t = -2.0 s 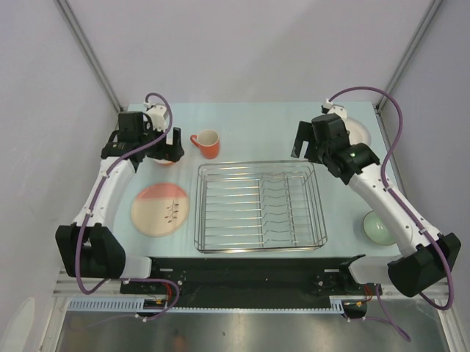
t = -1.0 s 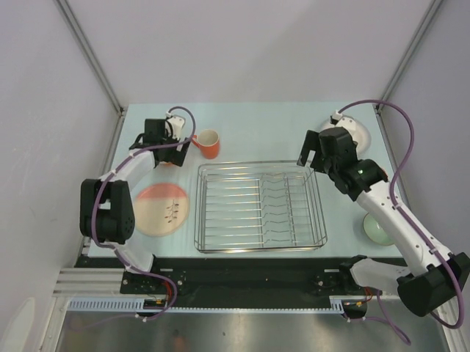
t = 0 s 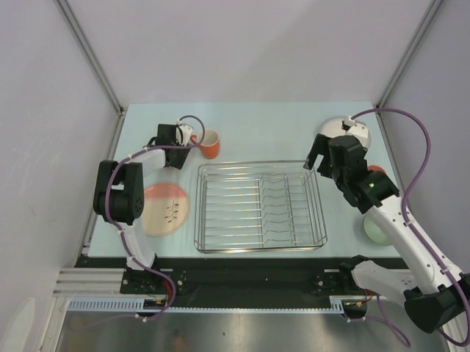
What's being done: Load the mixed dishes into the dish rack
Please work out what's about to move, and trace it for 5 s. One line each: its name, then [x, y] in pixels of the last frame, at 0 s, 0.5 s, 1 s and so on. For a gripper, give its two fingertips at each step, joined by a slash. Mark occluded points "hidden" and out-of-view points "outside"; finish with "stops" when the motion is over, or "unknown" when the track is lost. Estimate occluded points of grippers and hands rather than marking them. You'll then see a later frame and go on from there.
orange bowl with white inside: hidden hidden [176, 146] [237, 141] [287, 167] [308, 185] [305, 183] [298, 177] [300, 179] stops
robot's left gripper: [167, 157]/[180, 163] [174, 164]/[174, 164] [170, 132]/[171, 132] [243, 140]/[243, 140] [294, 163]/[294, 163] [320, 183]/[321, 182] [311, 166]/[311, 166] [301, 173]/[304, 166] [300, 174]/[308, 159] [265, 135]/[271, 122] [228, 154]/[237, 145]
robot's right gripper: [309, 156]/[336, 164] [309, 159]/[336, 167] [312, 158]/[340, 166] [316, 174]/[343, 183] [352, 165]/[378, 182] [362, 174]/[388, 193] [366, 179]/[391, 198] [354, 176]/[380, 194] [346, 179]/[373, 196] [307, 175]/[335, 184] [286, 175]/[310, 180]

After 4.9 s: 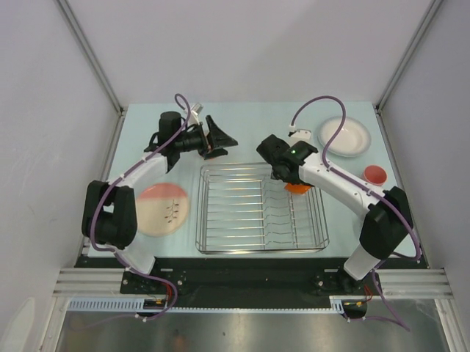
orange bowl with white inside: [299, 180] [299, 180] [300, 179] [301, 178] [302, 176] [305, 173] [305, 173] [303, 177] hidden [305, 180] hidden
robot's left gripper: [228, 152]/[238, 143] [224, 160]/[235, 154] [221, 161]/[233, 157] [221, 161]/[233, 158] [220, 165]/[232, 163] stops
robot's right gripper: [285, 175]/[310, 179] [293, 177]/[306, 179] [299, 177]/[305, 178] [301, 176]/[306, 177] [303, 174]/[307, 175] [301, 171]/[305, 171] [298, 173]/[301, 172] [310, 177]/[310, 177] [308, 184]/[319, 182] [317, 190]/[327, 188] [306, 188]/[319, 186]

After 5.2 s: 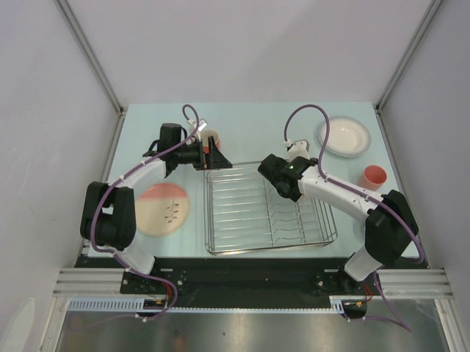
pale green bowl: hidden hidden hidden [381, 228] [381, 228] [381, 228] [381, 225] [380, 220] [372, 207] [356, 187] [321, 181]
robot's left gripper: [220, 167]/[232, 165] [220, 166]/[232, 165] [221, 166]/[232, 164] [223, 163]/[234, 160] [223, 159]/[234, 157] [221, 157]/[232, 154] [217, 147]/[228, 143] [214, 151]/[226, 146] [213, 150]/[225, 146] [213, 153]/[225, 149] [213, 154]/[225, 150]
robot's right gripper: [309, 185]/[322, 183] [311, 191]/[324, 190] [311, 203]/[327, 202] [357, 181]/[378, 203] [371, 219]/[385, 244] [369, 221]/[381, 247] [368, 225]/[376, 250] [372, 229]/[377, 245] [377, 223]/[377, 223] [372, 211]/[372, 211] [333, 178]/[334, 178]

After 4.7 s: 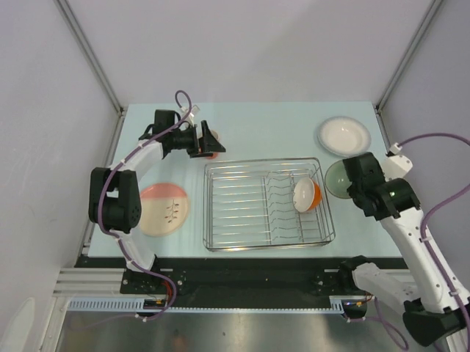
orange bowl with white inside: [307, 195] [307, 195] [307, 195] [307, 195] [307, 196] [307, 195] [304, 185] [298, 172] [296, 170] stops
pale green bowl: [342, 179] [303, 183] [308, 175] [322, 173] [333, 174] [332, 174] [330, 172] [316, 180] [307, 188] [300, 195] [298, 197]
wire dish rack: [267, 204] [267, 204] [267, 204] [267, 204] [268, 204] [267, 203] [263, 192] [258, 181] stops
robot's left gripper: [213, 154]/[225, 149] [213, 152]/[224, 148] [223, 151]/[234, 149] [234, 143]/[244, 154] [243, 163]/[250, 180] [245, 155]/[252, 173] [239, 139]/[249, 156] [229, 131]/[241, 147] [228, 133]/[240, 148] stops
robot's right gripper: [362, 191]/[362, 191] [323, 179]/[323, 179] [328, 170]/[328, 170] [346, 169]/[346, 169] [358, 173]/[358, 173] [356, 173]/[356, 173] [353, 171]/[353, 171] [338, 175]/[338, 175] [325, 181]/[325, 181] [316, 186]/[316, 186] [309, 190]/[309, 190]

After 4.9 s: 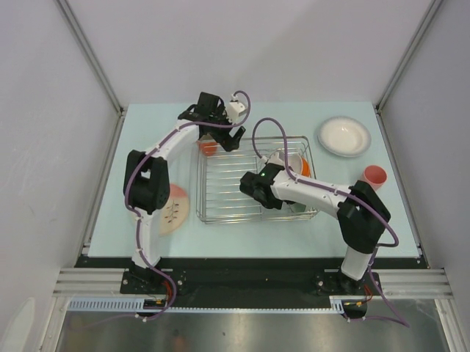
white plate: [344, 136] [344, 136] [344, 136] [344, 136] [344, 136] [344, 136] [343, 135] [342, 134] [335, 130] [326, 125] [315, 113]
robot's left gripper: [225, 132]/[238, 147] [224, 132]/[238, 147] [225, 125]/[239, 140] [205, 98]/[223, 105] [196, 113]/[214, 117] [196, 117]/[214, 121] [195, 118]/[213, 122] [194, 121]/[211, 125] [193, 123]/[211, 127] [193, 124]/[210, 129] [189, 126]/[207, 131]
robot's right gripper: [311, 189]/[311, 189] [302, 193]/[314, 186] [303, 162]/[331, 163] [349, 134]/[371, 152] [365, 143]/[378, 163] [358, 143]/[372, 160] [341, 145]/[355, 159] [345, 144]/[355, 157] [342, 146]/[343, 147] [342, 132]/[342, 132] [336, 102]/[337, 102]

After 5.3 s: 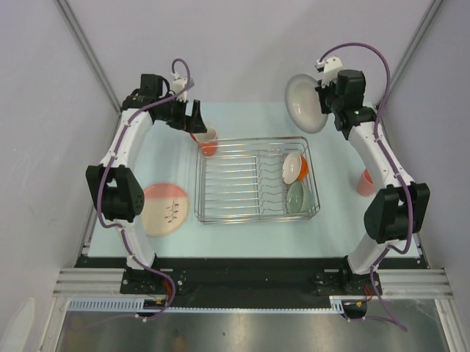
white plate: [306, 103] [287, 122] [276, 135] [275, 137] [272, 134] [271, 131] [273, 136] [273, 137] [270, 137] [272, 138] [275, 137]
robot's left gripper: [189, 125]/[206, 130] [189, 127]/[206, 132] [189, 129]/[206, 134] [189, 131]/[206, 135] [189, 132]/[206, 137] stops
robot's right gripper: [324, 97]/[324, 97] [303, 103]/[303, 102] [281, 121]/[281, 120] [281, 123]/[281, 123] [278, 116]/[278, 116] [279, 118]/[279, 118] [281, 122]/[281, 122] [280, 124]/[280, 124] [279, 124]/[279, 124] [282, 125]/[282, 125] [287, 124]/[287, 124]

